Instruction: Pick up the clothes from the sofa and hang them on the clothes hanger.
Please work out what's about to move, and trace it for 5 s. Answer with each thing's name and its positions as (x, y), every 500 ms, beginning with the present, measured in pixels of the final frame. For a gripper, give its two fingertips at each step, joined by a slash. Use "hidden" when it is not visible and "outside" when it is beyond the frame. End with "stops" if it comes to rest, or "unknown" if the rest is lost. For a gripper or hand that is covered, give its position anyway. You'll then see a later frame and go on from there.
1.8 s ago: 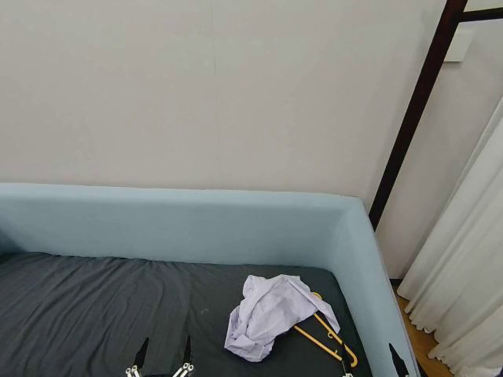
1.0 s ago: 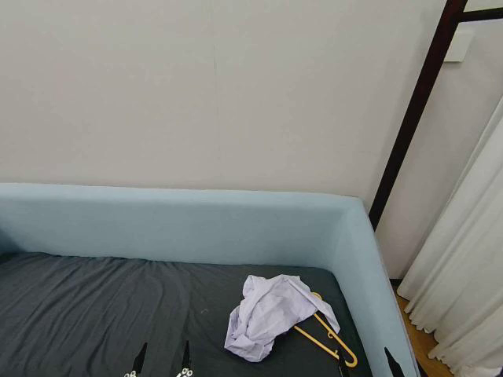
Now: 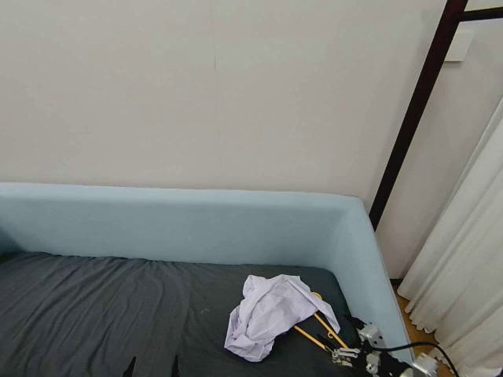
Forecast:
lavender shirt: (273, 313) (273, 313) (273, 313) (273, 313) (273, 313) (273, 313) (273, 313) (273, 313) (261, 307) (241, 297) (222, 287)
robot's left gripper: (136, 360)/(174, 358) (133, 370)/(173, 367) (132, 373)/(171, 369) (131, 371)/(169, 367) (129, 372)/(168, 367) (130, 372)/(169, 367) (129, 371)/(168, 367) (129, 372)/(167, 367) (131, 371)/(169, 366) (132, 367)/(170, 361) (128, 367)/(166, 360)
robot's right gripper: (345, 318)/(322, 335) (299, 315)/(283, 337) (281, 317)/(266, 334) (274, 325)/(267, 332) (271, 332)/(271, 332) (275, 325)/(268, 333) (275, 324)/(270, 331) (271, 327)/(271, 327) (277, 281)/(277, 281) (270, 222)/(270, 222) (226, 222)/(226, 222)

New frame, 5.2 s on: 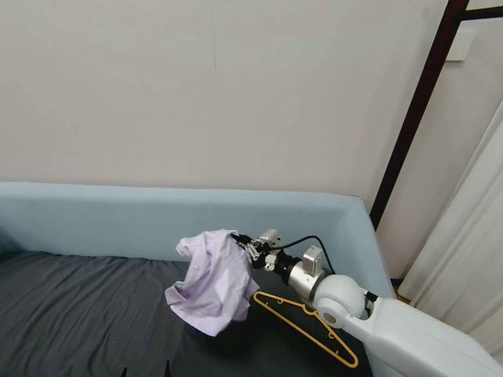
lavender shirt: (214, 283) (241, 288) (255, 303) (255, 324) (255, 324) (254, 324) (254, 325) (254, 320) (263, 292) (288, 259) (279, 280)
robot's left gripper: (127, 371)/(166, 364) (131, 370)/(169, 364) (128, 375)/(166, 370) (131, 375)/(169, 369) outside/(171, 371) outside/(168, 372) outside/(168, 371) outside/(167, 371) (133, 375)/(170, 369) (133, 375)/(170, 369) outside/(169, 375)
robot's right gripper: (237, 236)/(237, 236) (281, 253)/(281, 253) (264, 289)/(263, 289) (275, 321)/(258, 331) (277, 295)/(256, 313) (265, 300)/(252, 319) (262, 315)/(256, 325) (257, 316)/(257, 316) (280, 256)/(280, 256) (307, 209)/(307, 209) (289, 295)/(289, 295)

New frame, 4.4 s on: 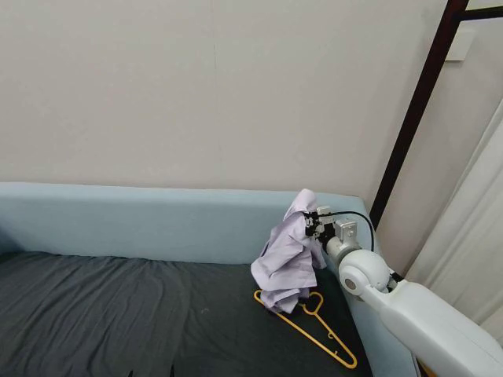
lavender shirt: (289, 254) (281, 276) (273, 297) (267, 314) (267, 317) stops
robot's left gripper: (133, 374)/(170, 369) outside/(169, 374) outside/(166, 375) outside/(164, 375) outside outside/(166, 374) outside/(166, 369) (148, 362)/(178, 355) (174, 336)/(199, 331) (202, 319)/(225, 314) (222, 312)/(242, 303)
robot's right gripper: (306, 211)/(306, 211) (298, 268)/(298, 268) (237, 329)/(237, 329) (242, 350)/(242, 350) (272, 365)/(262, 371) (318, 323)/(293, 325) (319, 289)/(297, 285) (320, 286)/(302, 279) (308, 287)/(297, 282) (300, 285)/(299, 284) (301, 285)/(301, 285)

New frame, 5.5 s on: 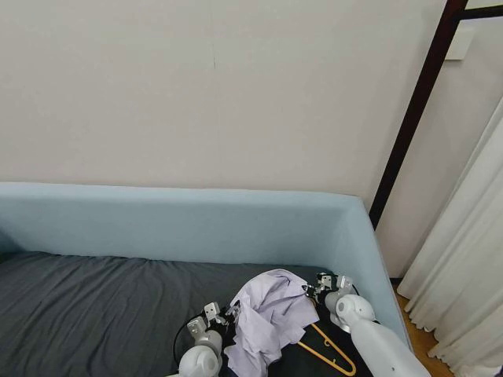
lavender shirt: (268, 320) (267, 320) (266, 319) (243, 295) (230, 273) (232, 253) (234, 232) (238, 279) (241, 317) (244, 320) (247, 322)
robot's left gripper: (226, 308)/(238, 302) (231, 308)/(233, 307) (229, 298)/(229, 298) (195, 247)/(195, 247) (172, 183)/(172, 183) (144, 117)/(144, 117) (154, 143)/(154, 143) (173, 215)/(173, 215) (190, 267)/(190, 267) (197, 269)/(198, 269) (197, 274)/(197, 274)
robot's right gripper: (304, 286)/(304, 286) (305, 284)/(305, 284) (305, 282)/(305, 282) (278, 244)/(277, 244) (283, 177)/(283, 177) (293, 120)/(293, 120) (311, 146)/(310, 147) (291, 245)/(291, 245) (279, 289)/(279, 289) (297, 289)/(293, 289) (323, 311)/(307, 313)

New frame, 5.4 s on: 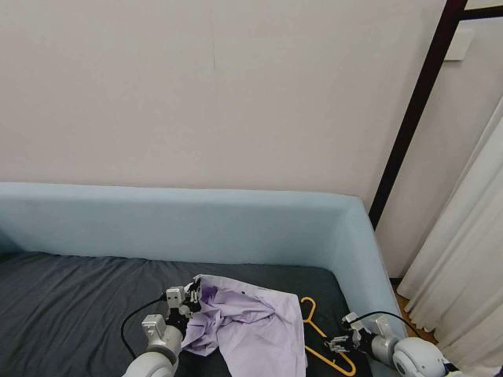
yellow clothes hanger: (303, 335) (303, 335) (303, 336) (303, 327) (306, 291) (304, 270) (288, 298) (276, 297) (264, 295) (264, 289) (264, 287)
robot's left gripper: (198, 281)/(198, 281) (200, 281)/(200, 281) (201, 281)/(201, 281) (201, 283)/(202, 283) (203, 283)/(203, 283) (203, 279)/(203, 279) (200, 271)/(200, 271) (204, 274)/(204, 274) (222, 276)/(223, 276) (241, 279)/(241, 279) (264, 291)/(265, 291)
robot's right gripper: (342, 325)/(323, 337) (329, 322)/(314, 334) (321, 330)/(315, 334) (320, 332)/(319, 332) (326, 289)/(325, 289) (332, 274)/(330, 274) (320, 302)/(319, 303) (304, 313)/(303, 314) (296, 302)/(295, 303) (296, 294)/(295, 295) (294, 290)/(293, 291)

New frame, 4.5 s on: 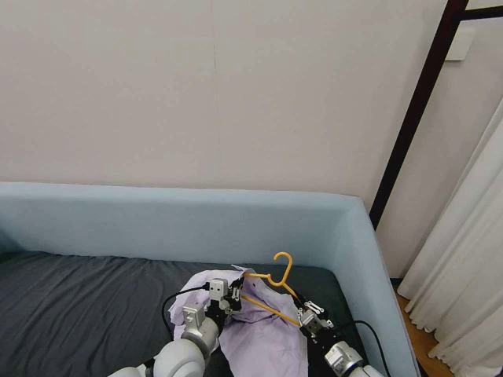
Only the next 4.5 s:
yellow clothes hanger: (264, 289) (264, 287) (265, 284) (267, 280) (263, 278) (262, 277) (262, 276) (259, 278) (256, 279) (248, 269)
robot's left gripper: (241, 279)/(241, 279) (264, 291)/(265, 291) (264, 305)/(264, 305) (238, 316)/(249, 321) (202, 257)/(225, 274) (209, 254)/(219, 277) (223, 258)/(226, 280) (227, 271)/(228, 278) (225, 278)/(225, 280) (220, 275)/(221, 277)
robot's right gripper: (296, 294)/(295, 295) (294, 290)/(293, 291) (295, 286)/(294, 287) (297, 280)/(296, 281) (290, 278)/(289, 279) (281, 273)/(280, 274) (282, 274)/(281, 275) (280, 276)/(279, 277) (277, 277)/(276, 279) (303, 281)/(287, 294)

